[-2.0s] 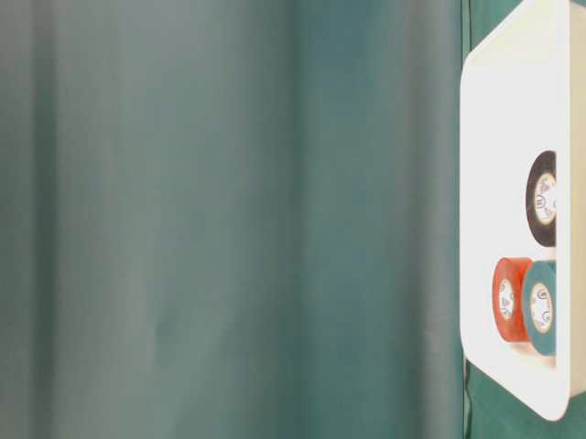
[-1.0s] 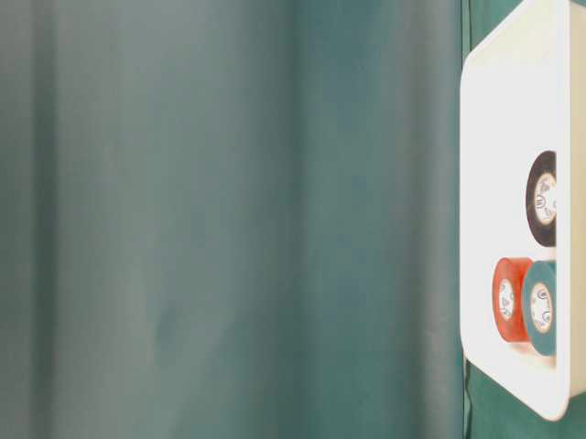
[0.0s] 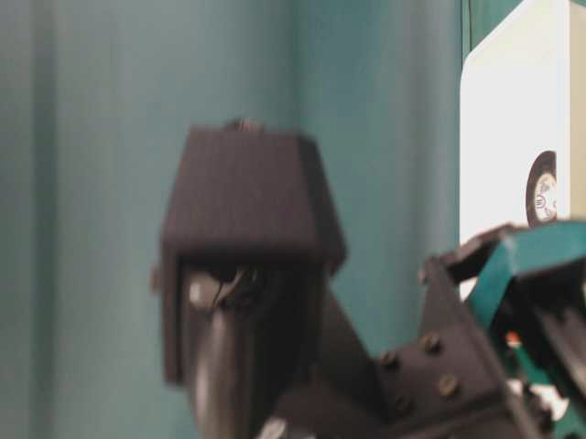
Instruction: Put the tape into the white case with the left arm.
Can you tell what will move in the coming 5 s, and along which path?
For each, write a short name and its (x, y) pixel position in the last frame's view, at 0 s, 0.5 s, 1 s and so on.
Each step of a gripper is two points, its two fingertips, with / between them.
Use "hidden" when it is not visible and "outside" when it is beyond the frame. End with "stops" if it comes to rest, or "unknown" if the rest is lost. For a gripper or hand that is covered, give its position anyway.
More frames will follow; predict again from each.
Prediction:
blue tape roll: hidden hidden hidden hidden hidden hidden (515, 230) (496, 228) (467, 225) (479, 219) (510, 211)
robot's left gripper: outside outside outside outside outside outside (569, 250)/outside (467, 220)/(480, 224) (469, 220)/(482, 221) (486, 210)/(499, 212) (474, 207)/(516, 210)

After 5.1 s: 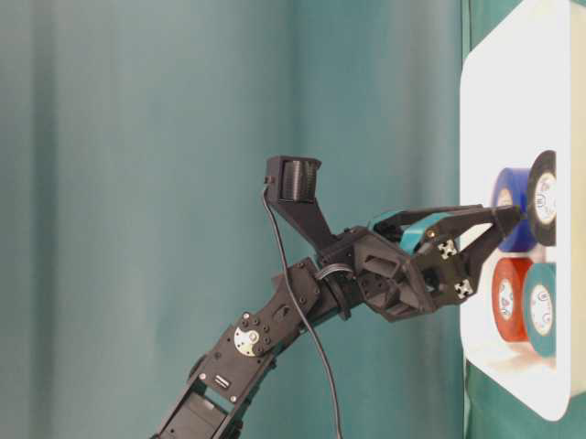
robot's left gripper: (475, 207)/(513, 210) (463, 232)/(501, 239) (460, 341)/(498, 367) outside outside outside outside outside outside outside outside

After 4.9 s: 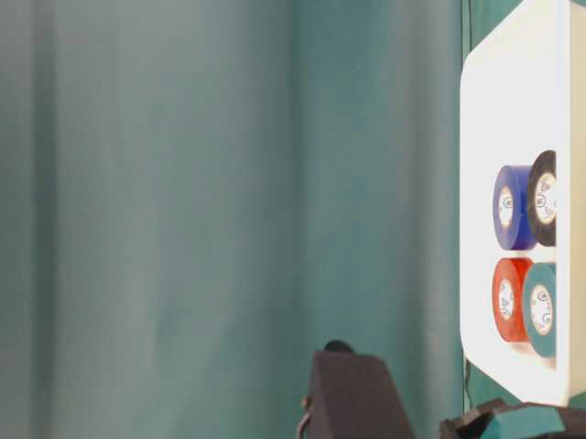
white tape roll: hidden hidden hidden hidden (543, 349) (504, 218) (492, 131) (517, 109) (535, 95) (542, 96) (547, 97)
robot's left gripper: outside outside outside outside (555, 361)/(578, 385) (523, 208)/(544, 218) (484, 111)/(503, 114) (499, 82)/(517, 83) (489, 87)/(554, 90) (444, 156)/(500, 169) (434, 288)/(487, 326)

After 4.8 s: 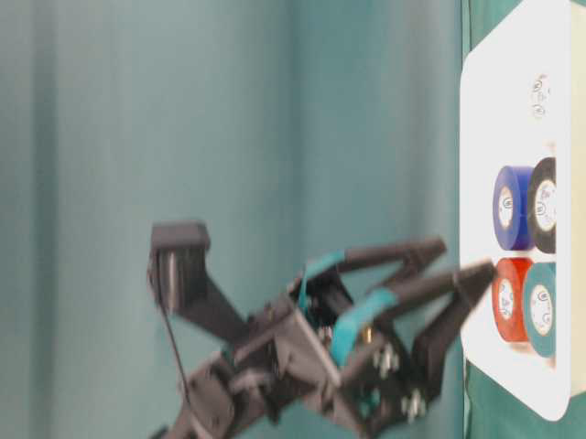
robot's left gripper: (429, 241)/(481, 268) (431, 373)/(488, 435) outside outside outside outside (550, 366)/outside outside outside outside outside

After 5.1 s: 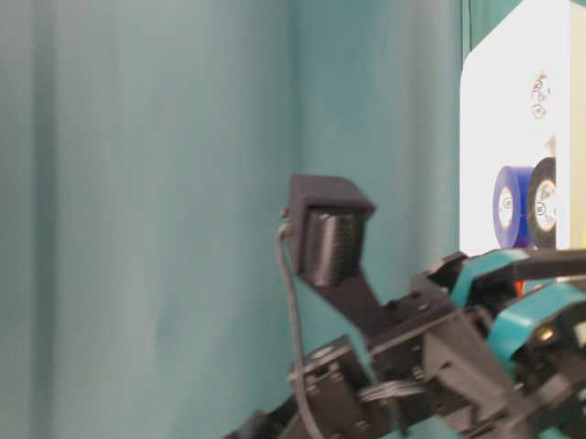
yellow tape roll: hidden (529, 262) (479, 191) (457, 131) (462, 127) (509, 117) stops
robot's left gripper: outside (525, 260)/(546, 275) (478, 181)/(493, 184) (457, 122)/(471, 120) (460, 117)/(475, 114) (454, 123)/(500, 115) (419, 177)/(460, 177) (420, 278)/(458, 293) (407, 371)/(444, 406) outside outside

